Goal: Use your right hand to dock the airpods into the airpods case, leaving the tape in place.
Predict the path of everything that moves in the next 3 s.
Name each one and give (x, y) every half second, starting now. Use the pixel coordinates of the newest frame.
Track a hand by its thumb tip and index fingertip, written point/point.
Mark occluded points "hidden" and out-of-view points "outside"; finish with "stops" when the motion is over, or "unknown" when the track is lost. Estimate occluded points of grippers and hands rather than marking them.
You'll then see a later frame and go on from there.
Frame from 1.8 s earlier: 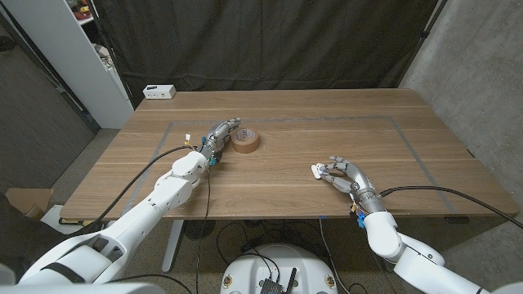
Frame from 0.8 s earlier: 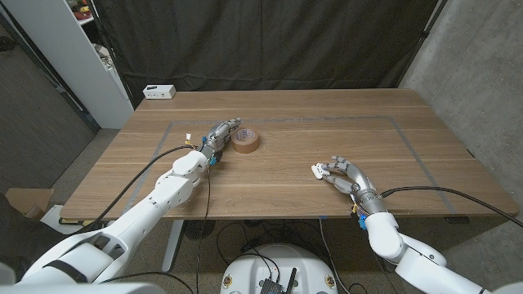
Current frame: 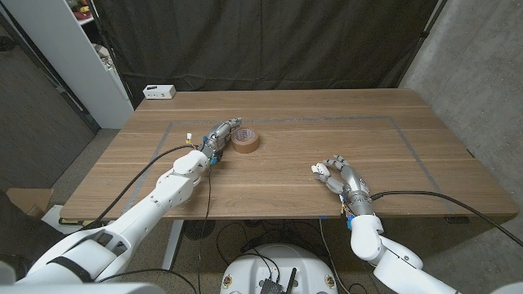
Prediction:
left robot hand: (230, 134)/(241, 122) (230, 132)/(240, 119) (232, 130)/(241, 117) (233, 128)/(242, 116) (234, 127)/(243, 115) (238, 125)/(240, 113) (237, 120)/(239, 105)
right robot hand: (315, 172)/(324, 163) (314, 174)/(327, 162) (317, 177)/(329, 163) (320, 175)/(329, 165) (323, 173)/(328, 167) (320, 166)/(330, 156) (326, 152)/(332, 141)

